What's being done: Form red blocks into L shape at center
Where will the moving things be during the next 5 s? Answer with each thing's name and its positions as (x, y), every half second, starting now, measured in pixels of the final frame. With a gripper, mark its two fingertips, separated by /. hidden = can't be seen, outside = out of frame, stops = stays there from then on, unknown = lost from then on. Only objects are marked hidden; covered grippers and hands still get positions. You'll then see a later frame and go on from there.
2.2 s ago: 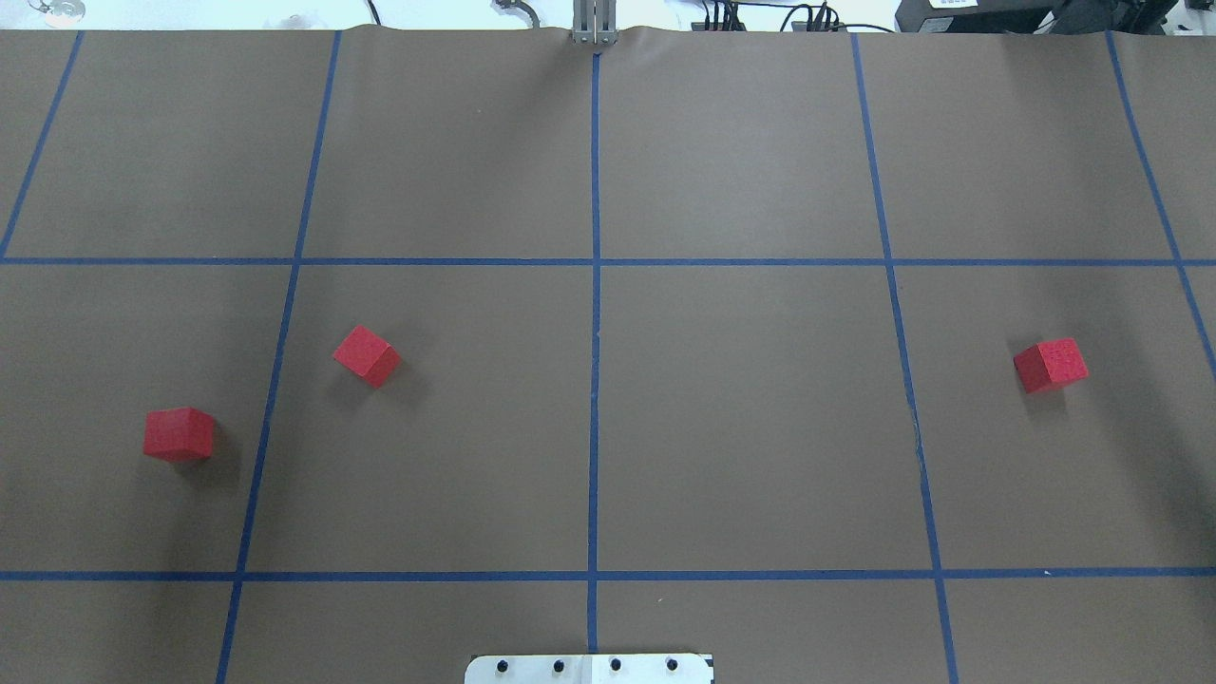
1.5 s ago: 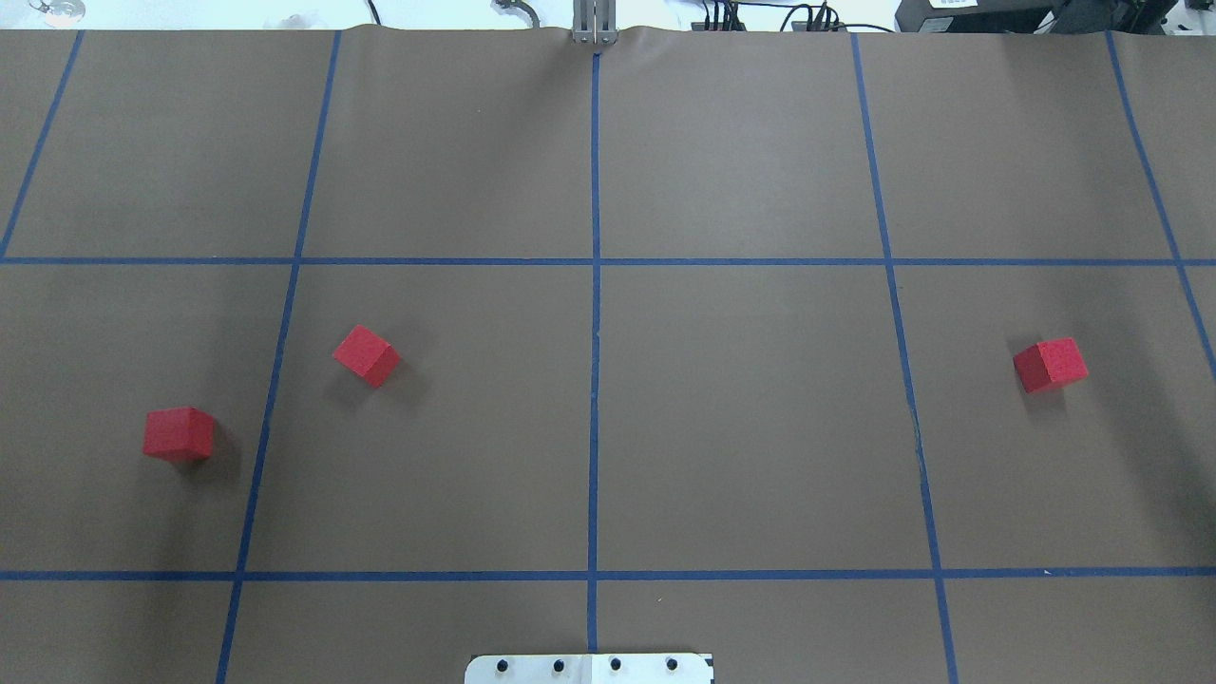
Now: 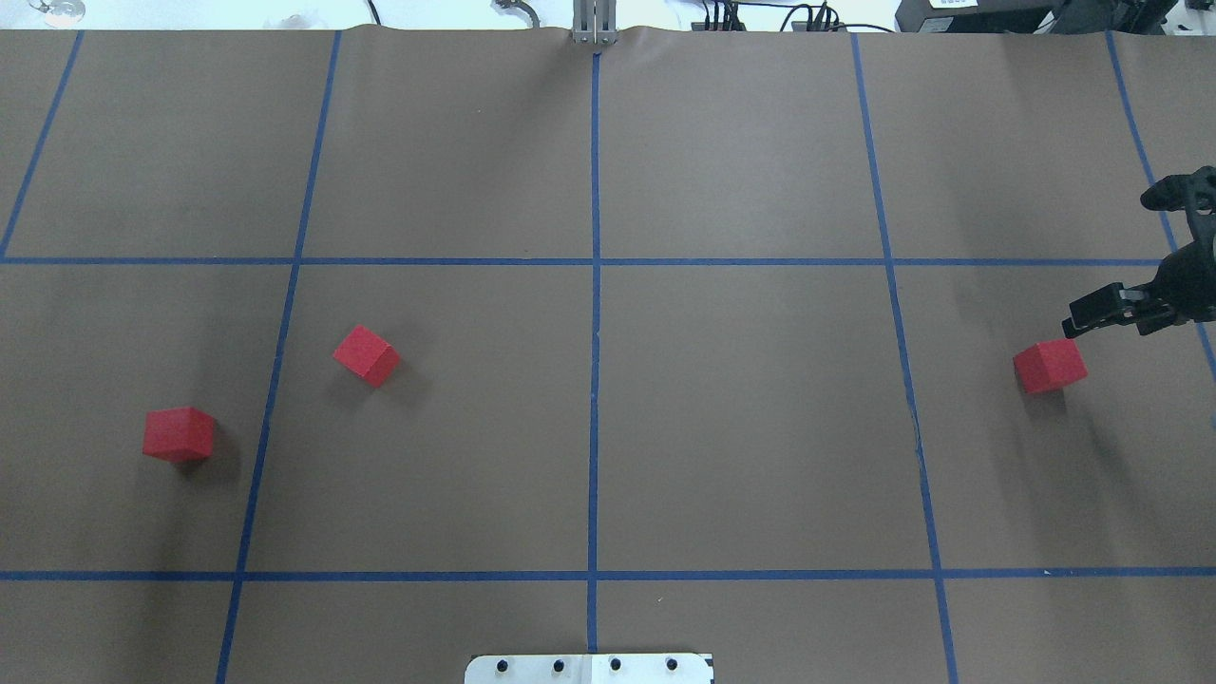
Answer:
red cube: (1049, 365) (1049, 365) (1049, 365) (1049, 365) (1008, 355) (950, 341) (783, 369) (652, 396) (630, 389) (607, 382) (598, 379)
robot's right gripper: (1072, 330)/(1142, 327) (1048, 361)/(1112, 351) (1040, 365)/(1099, 349) (1039, 371)/(1096, 356) (1031, 368)/(1065, 359) (956, 339)/(991, 336) (759, 368)/(799, 371) (627, 391)/(669, 395) (595, 381)/(635, 386) (586, 378)/(626, 382) (581, 376)/(620, 380)

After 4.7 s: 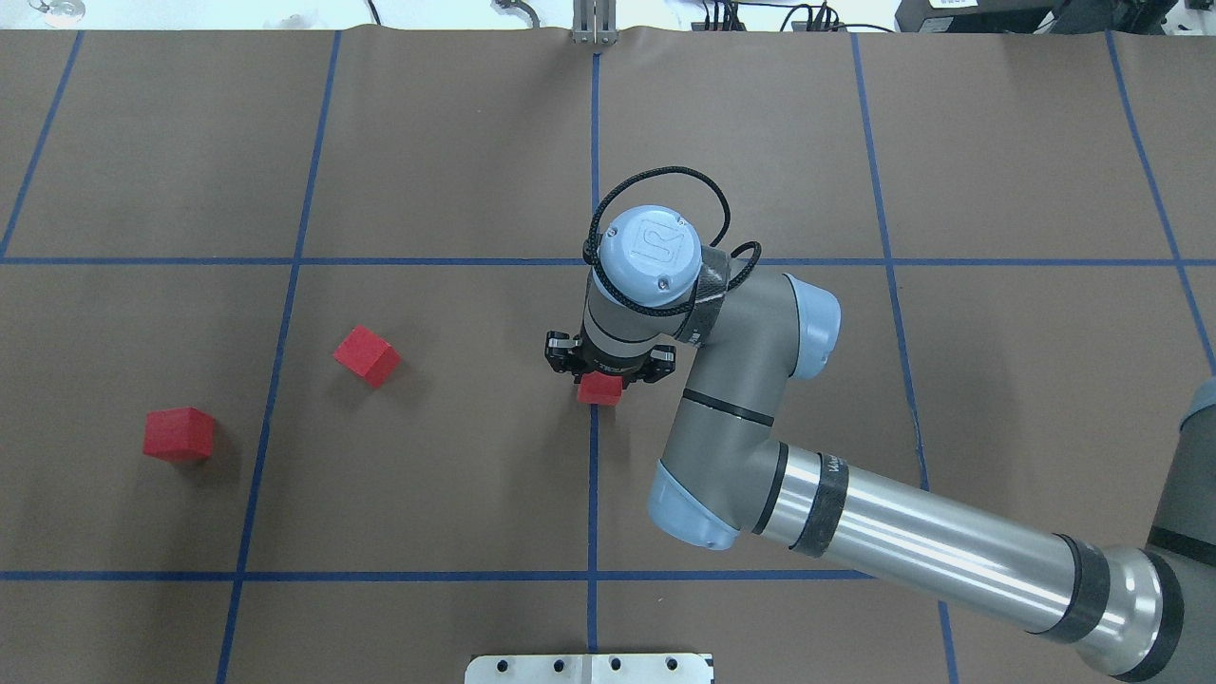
red cube: (367, 355) (367, 355) (367, 355) (367, 355) (367, 355) (367, 355) (367, 355) (367, 355) (367, 355) (372, 350) (436, 328)
robot's left gripper: outside outside outside outside/(19, 286) (130, 355)/(199, 309) (280, 393)/(335, 332) (316, 390)/(365, 331) (335, 374)/(382, 318) (343, 365)/(388, 311) (344, 361)/(382, 316) (389, 345)/(418, 314)
robot's right gripper: (584, 377)/(623, 381) (580, 376)/(620, 380) (563, 367)/(632, 374) (631, 303)/(703, 318) (779, 255)/(850, 263) (823, 261)/(894, 267) (832, 267)/(903, 272) stops

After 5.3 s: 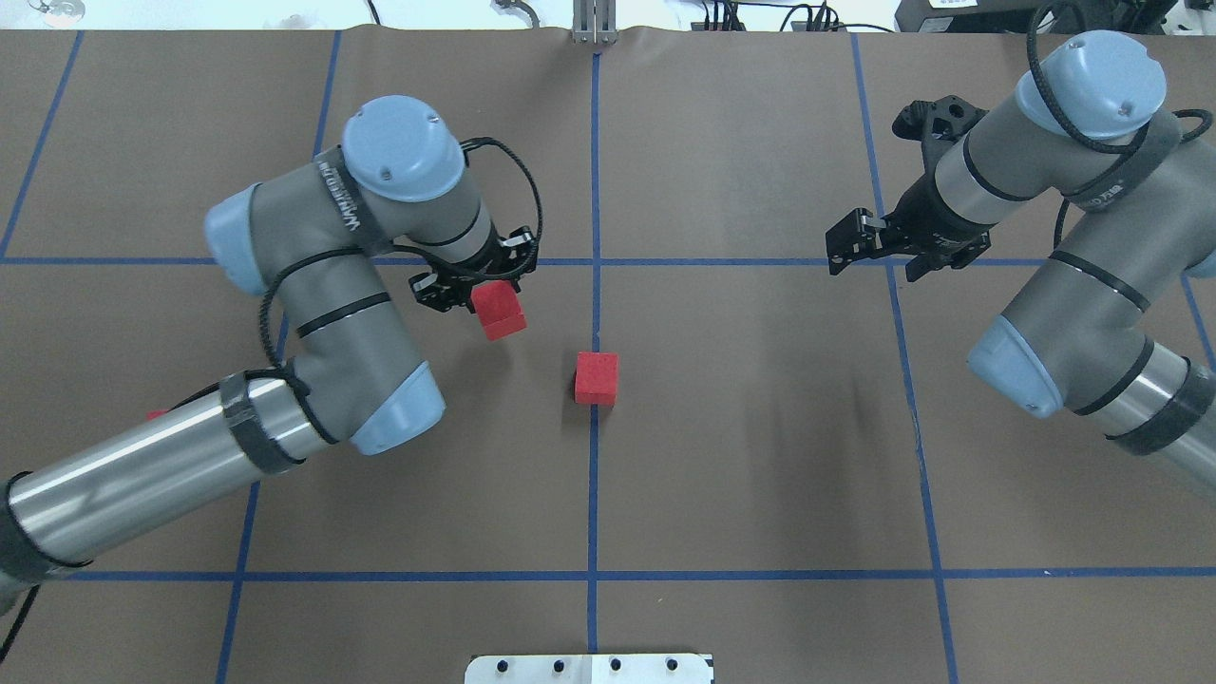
red cube: (498, 308) (582, 294) (597, 316) (599, 326) (602, 332) (602, 336) stops
robot's left gripper: (471, 306)/(510, 288) (564, 281)/(605, 279) (578, 303)/(619, 306) (579, 311)/(620, 314) (582, 321)/(623, 324) (579, 327)/(620, 329) (580, 328)/(621, 330) (582, 327)/(623, 330) (580, 328)/(620, 331) (564, 326)/(629, 330) (451, 346)/(524, 350)

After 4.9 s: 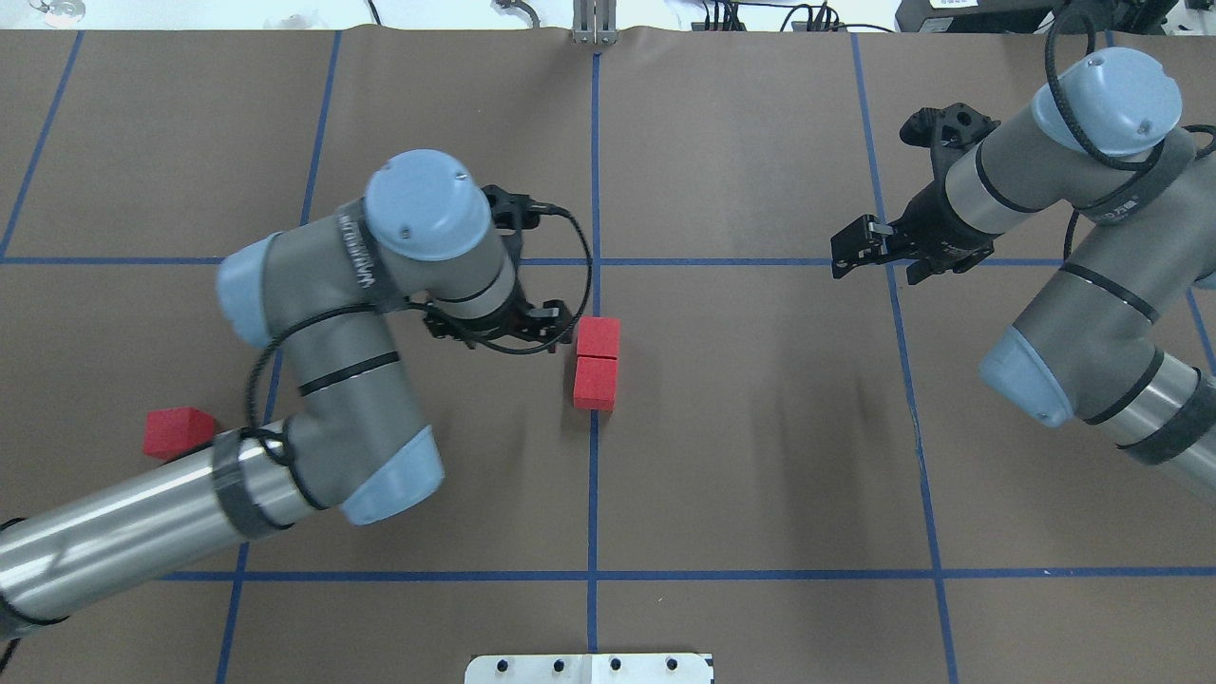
red cube: (179, 433) (179, 433) (179, 433) (179, 433) (179, 433) (179, 434) (187, 442) (238, 430) (338, 381) (438, 332) (512, 310)
robot's left gripper: (479, 340)/(551, 345) (268, 360)/(345, 365) (129, 375)/(210, 377) (118, 395)/(197, 382) (122, 405)/(198, 391) (132, 422)/(207, 410) (168, 443)/(213, 436) (212, 436)/(255, 426) (355, 358)/(394, 332) (465, 332)/(488, 298) (509, 330)/(517, 293)

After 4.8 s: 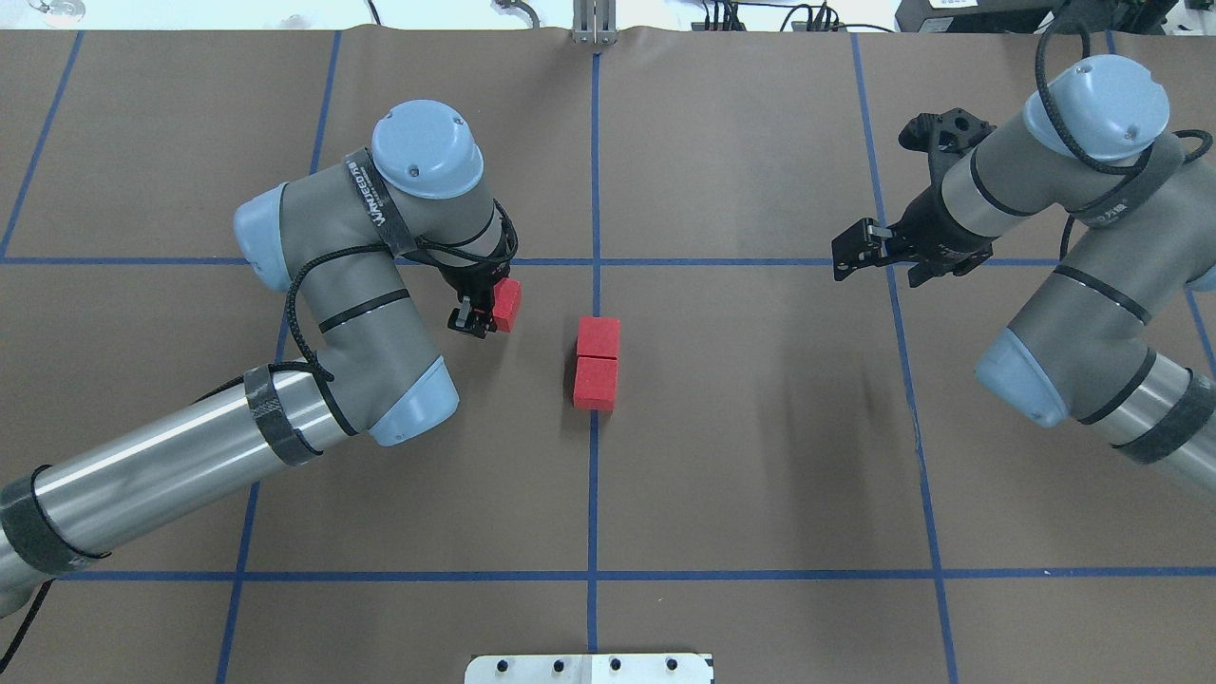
red cube: (496, 304) (534, 320) (543, 327) (549, 334) (551, 337) stops
robot's left gripper: (489, 327)/(503, 291) (531, 342)/(535, 304) (548, 358)/(552, 321) (551, 359)/(554, 322) stops

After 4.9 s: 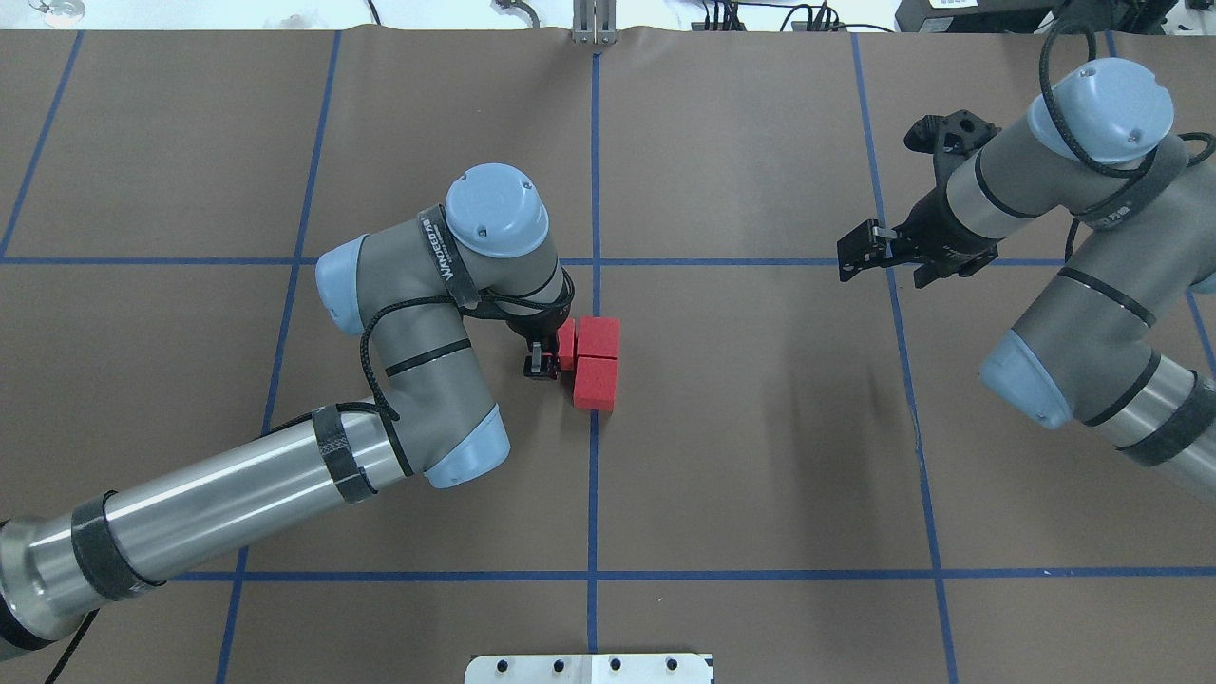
robot's left gripper: (553, 368)/(556, 331) (555, 367)/(559, 331) (556, 366)/(559, 330) (558, 366)/(562, 329) (558, 376)/(564, 313) (532, 373)/(542, 307) (373, 411)/(409, 342) (141, 395)/(210, 336) outside outside outside
robot's right gripper: (845, 275)/(914, 280) (845, 275)/(914, 280) (845, 275)/(914, 280) (845, 275)/(914, 280) (844, 274)/(913, 279) (845, 271)/(914, 276) (890, 233)/(960, 242) (1028, 179)/(1103, 187) (1210, 135)/outside outside outside

